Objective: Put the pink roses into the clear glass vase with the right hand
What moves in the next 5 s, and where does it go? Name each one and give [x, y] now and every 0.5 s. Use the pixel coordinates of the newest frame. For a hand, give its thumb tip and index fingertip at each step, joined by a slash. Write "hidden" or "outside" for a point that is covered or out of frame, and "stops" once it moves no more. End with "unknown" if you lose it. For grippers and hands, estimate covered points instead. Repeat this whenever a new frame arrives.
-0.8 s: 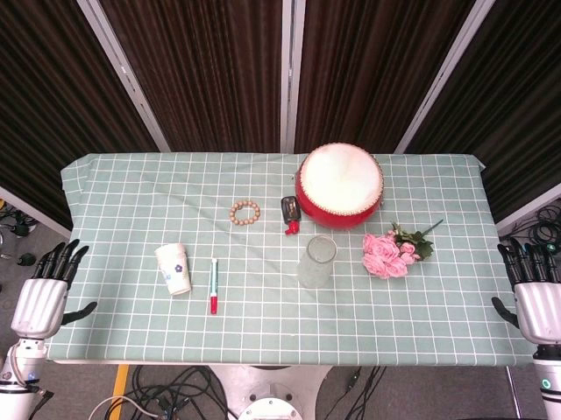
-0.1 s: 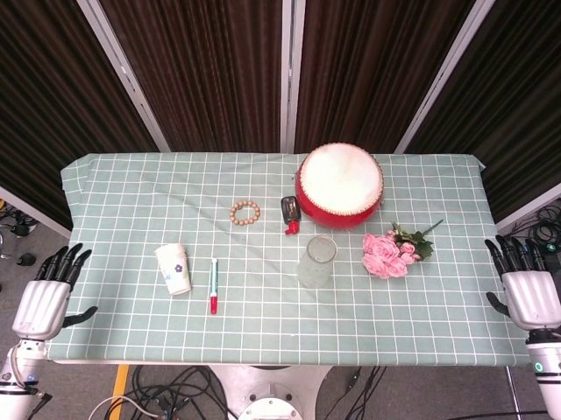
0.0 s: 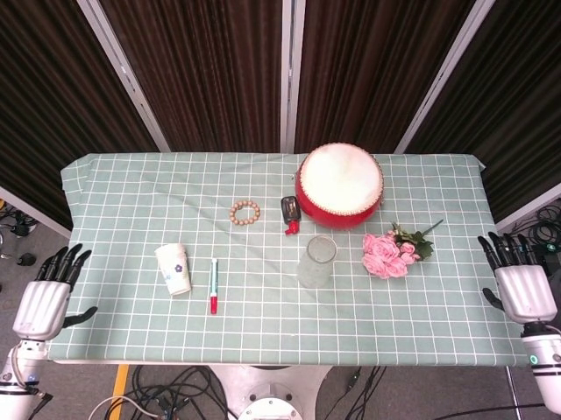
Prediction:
pink rose bouquet: [396, 251] [396, 251] [396, 251] [396, 251] [397, 254] [401, 258] [403, 243] [396, 219] [362, 212] [350, 197] [338, 198]
left robot hand: [97, 308]/[91, 250] [91, 308]/[84, 251] [86, 309]/[77, 252] [83, 310]/[73, 252] [85, 311]/[76, 254] [87, 312]/[79, 255] [89, 311]/[82, 254] [90, 311]/[83, 254] [86, 310]/[78, 253] [80, 310]/[72, 252] [76, 310]/[67, 252]
right robot hand: [483, 289]/[478, 236] [431, 277]/[422, 233] [388, 267]/[376, 231] [384, 264]/[368, 228] [387, 265]/[369, 225] [393, 270]/[377, 223] [403, 262]/[395, 216] [407, 235]/[399, 191] [377, 228]/[368, 186] [362, 221]/[358, 176] [347, 222]/[345, 178]

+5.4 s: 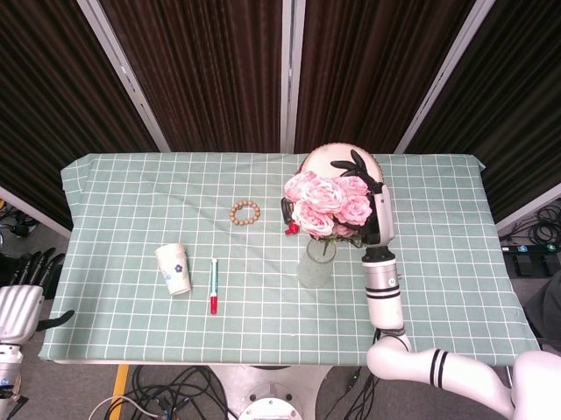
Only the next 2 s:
pink rose bouquet: [328, 207] [325, 223] [316, 239] [328, 247] [334, 250]
right robot hand: [338, 228]/[334, 186] [336, 239]/[331, 200] [340, 248]/[326, 196] [362, 256]/[357, 194] [379, 262]/[387, 199]

